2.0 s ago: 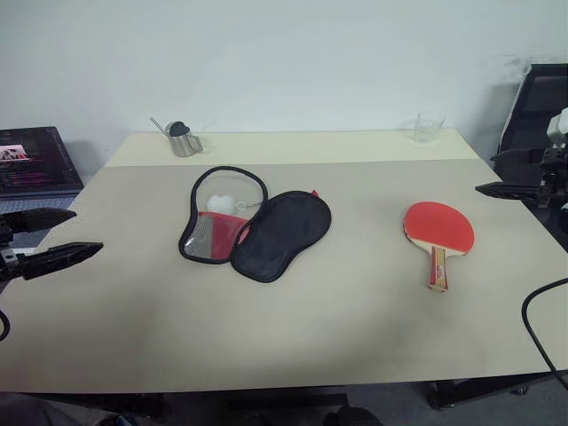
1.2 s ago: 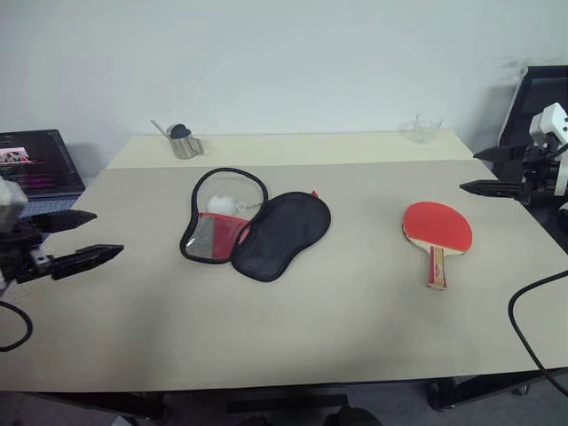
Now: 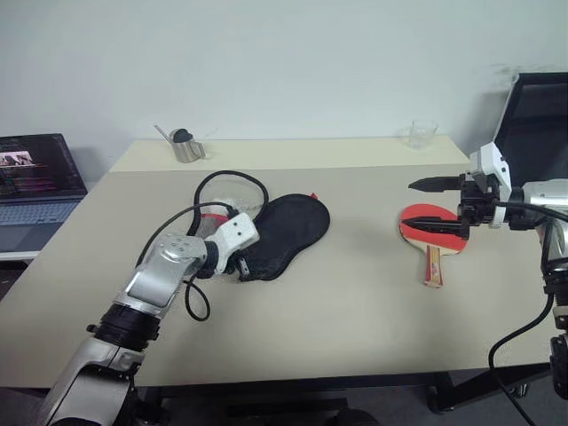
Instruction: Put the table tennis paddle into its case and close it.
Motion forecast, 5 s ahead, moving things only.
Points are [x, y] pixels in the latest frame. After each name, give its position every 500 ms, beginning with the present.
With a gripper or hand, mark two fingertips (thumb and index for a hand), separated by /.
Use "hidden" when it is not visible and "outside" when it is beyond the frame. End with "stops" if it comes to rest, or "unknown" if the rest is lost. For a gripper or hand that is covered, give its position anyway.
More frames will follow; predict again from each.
red table tennis paddle: [434, 236] [434, 236] [434, 236] [450, 241] [450, 241] [450, 241] [445, 239] [439, 237] [442, 238] [439, 237] [436, 236]
red and black paddle case: [255, 227] [256, 227] [257, 228] [285, 223] [294, 216] [308, 213] [302, 214] [298, 214] [301, 214] [298, 214] [296, 214]
white zipper charm: [223, 208] [225, 208] [225, 209] [245, 202] [251, 201] [266, 197] [260, 197] [256, 198] [260, 197] [256, 198] [253, 198]
left gripper: [252, 240]/[273, 266] [266, 259]/[294, 289] [273, 264]/[282, 271] [318, 248]/[326, 252] [339, 230]/[347, 233] [350, 229]/[364, 235] [317, 217]/[344, 237] [269, 211]/[284, 240] [235, 211]/[248, 246] [219, 207]/[231, 244] [202, 204]/[213, 242]
right gripper: [408, 186]/[401, 221] [410, 191]/[402, 226] [414, 188]/[406, 225] [396, 195]/[388, 231] [392, 196]/[386, 232] [394, 195]/[387, 233] [408, 198]/[397, 231] [441, 210]/[422, 229] [450, 231]/[428, 241] [448, 241]/[423, 249] [446, 250]/[417, 256]

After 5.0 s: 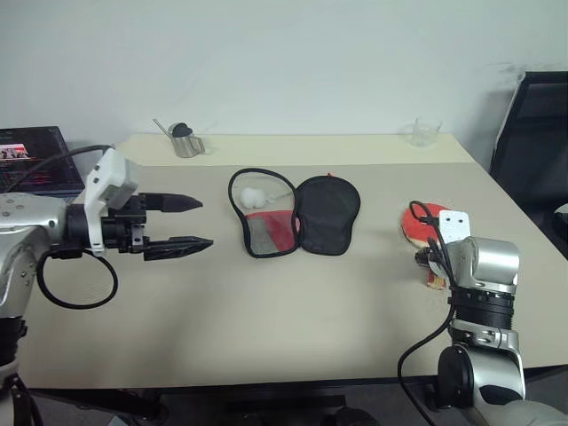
red table tennis paddle: [436, 236] [430, 235] [425, 230] [390, 209] [328, 196] [318, 198] [320, 200] [325, 203] [327, 203] [326, 207] [334, 208]
left gripper: [202, 204]/[213, 242] [190, 205]/[204, 240] [190, 195]/[207, 229] [190, 191]/[208, 226] [181, 203]/[200, 238] [173, 211]/[194, 247] [167, 211]/[190, 248] [166, 209]/[189, 246] [165, 209]/[188, 246] [164, 209]/[187, 247] [125, 206]/[161, 229]
right gripper: [446, 250]/[417, 256] [435, 254]/[426, 256] [432, 250]/[423, 252] [402, 230]/[393, 232] [340, 218]/[331, 221] [326, 219]/[318, 221] [326, 221]/[317, 223] [329, 223]/[320, 225] [330, 225]/[321, 226] [343, 218]/[306, 221] [369, 165]/[335, 171]

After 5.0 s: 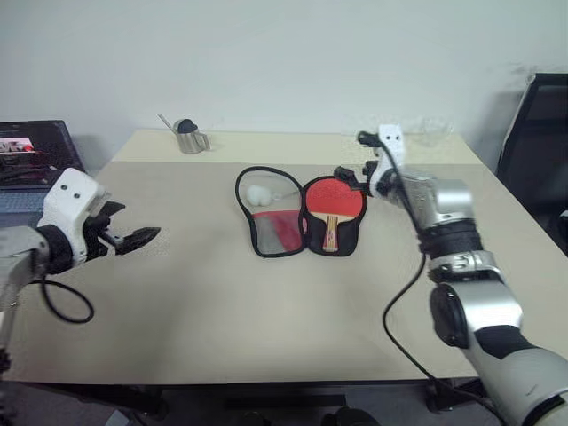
red table tennis paddle: [334, 208] [339, 208] [344, 208] [341, 208] [336, 208] [337, 209] [333, 208] [330, 208] [330, 208] [330, 209] [331, 222]
red and black paddle case: [302, 214] [308, 213] [315, 212] [323, 209] [328, 211] [337, 213] [333, 212] [330, 212] [330, 212] [331, 211] [332, 226]
white zipper charm: [258, 195] [264, 195] [270, 194] [267, 195] [262, 195] [264, 194] [260, 195] [257, 195] [257, 195] stops
left gripper: [125, 206]/[161, 229] [196, 214]/[218, 230] [266, 222]/[276, 231] [269, 208]/[280, 222] [258, 201]/[274, 224] [243, 203]/[263, 234] [237, 210]/[258, 241] [229, 210]/[252, 240] [227, 212]/[249, 242] stops
right gripper: [369, 165]/[335, 171] [367, 177]/[344, 198] [364, 188]/[353, 225] [367, 195]/[352, 222] [370, 204]/[349, 220] [375, 219]/[350, 223] [369, 229]/[347, 231] [349, 229]/[336, 236] [337, 226]/[331, 236] [340, 226]/[337, 234] [343, 242]/[341, 251]

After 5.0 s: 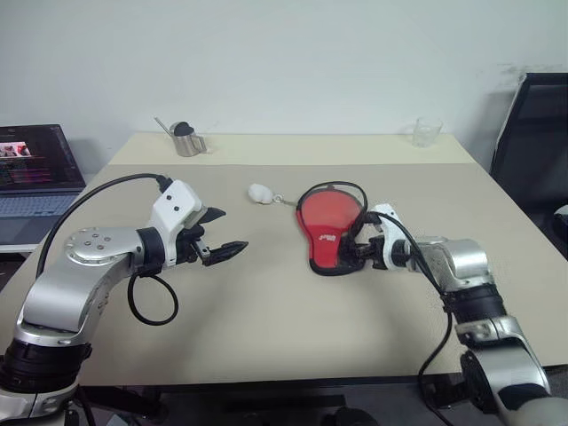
red table tennis paddle: [331, 222] [321, 258] [320, 273] [320, 280] stops
red and black paddle case: [332, 226] [324, 264] [323, 282] [323, 291] stops
white zipper charm: [261, 193] [273, 202] [278, 212] [280, 217] stops
left gripper: [225, 213]/[248, 243] [237, 212]/[257, 243] [251, 216]/[268, 247] [257, 216]/[272, 247] [257, 213]/[272, 244] [249, 210]/[267, 239] [227, 208]/[251, 230] [206, 205]/[234, 221] [245, 212]/[272, 225] [264, 220]/[286, 234] [272, 220]/[294, 234]
right gripper: [343, 242]/[341, 251] [338, 279]/[335, 288] [335, 300]/[333, 310] [338, 310]/[334, 324] [358, 304]/[350, 325] [372, 283]/[357, 306] [345, 266]/[327, 285] [318, 249]/[296, 264] [311, 255]/[288, 272] stops

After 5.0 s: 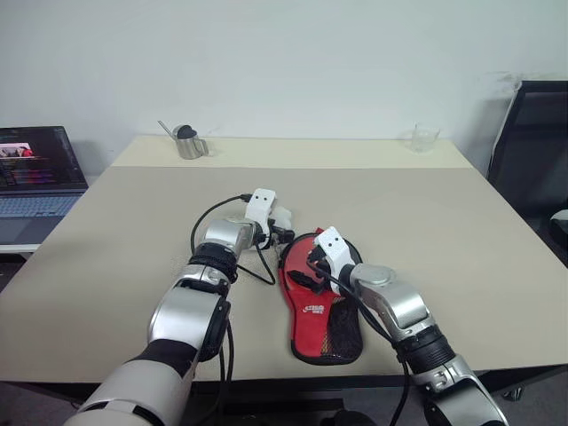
red table tennis paddle: [322, 281] [322, 281] [323, 282] [324, 283] [327, 284] [331, 287] [334, 290] [335, 292] [330, 289] stops
red and black paddle case: [324, 295] [324, 295] [324, 295] [326, 297] [328, 298] [332, 300] [336, 303] [336, 305] [331, 302] stops
white zipper charm: [280, 219] [287, 213] [301, 205] [328, 209] [345, 215] [357, 222] [364, 228] stops
white handheld controller: hidden hidden hidden [9, 179] [36, 202] [44, 247] [40, 312] [34, 320] hidden hidden hidden
left gripper: [272, 220]/[294, 234] [280, 216]/[294, 224] [295, 209]/[304, 214] [323, 210]/[330, 217] [340, 215]/[346, 223] [352, 221]/[356, 229] [360, 227]/[362, 235] [363, 225]/[364, 244] [364, 222]/[367, 247] [352, 220]/[363, 243] [332, 228]/[344, 251]
right gripper: [310, 255]/[288, 272] [308, 261]/[286, 280] [307, 267]/[285, 288] [309, 272]/[288, 294] [310, 276]/[289, 297] [314, 278]/[292, 299] [317, 281]/[296, 302] [318, 283]/[296, 304] [313, 275]/[294, 296] [332, 246]/[311, 266] [355, 218]/[336, 240]
human hand: outside outside outside outside [22, 228]/[61, 184] [23, 282]/[79, 238] [11, 351]/[78, 306] [2, 357]/[97, 302] outside outside outside

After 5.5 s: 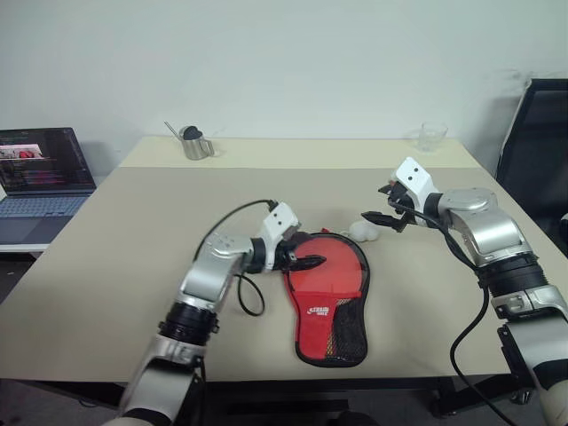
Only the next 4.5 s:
white zipper charm: [364, 231] [359, 231] [359, 231] [358, 232] [357, 231] [356, 229] [357, 226] [358, 222] [370, 229] [376, 233]
left gripper: [311, 236]/[326, 259] [306, 248]/[326, 269] [311, 253]/[334, 265] [311, 253]/[334, 265] [312, 253]/[335, 265] [311, 252]/[334, 264] [314, 249]/[337, 260] [322, 248]/[345, 258] stops
right gripper: [379, 190]/[361, 215] [377, 197]/[359, 217] [372, 212]/[351, 227] [370, 215]/[348, 228] [363, 220]/[343, 230] [361, 226]/[344, 235] [361, 225]/[350, 232] [362, 222]/[352, 229] [373, 227]/[363, 234] [380, 231]/[370, 238]

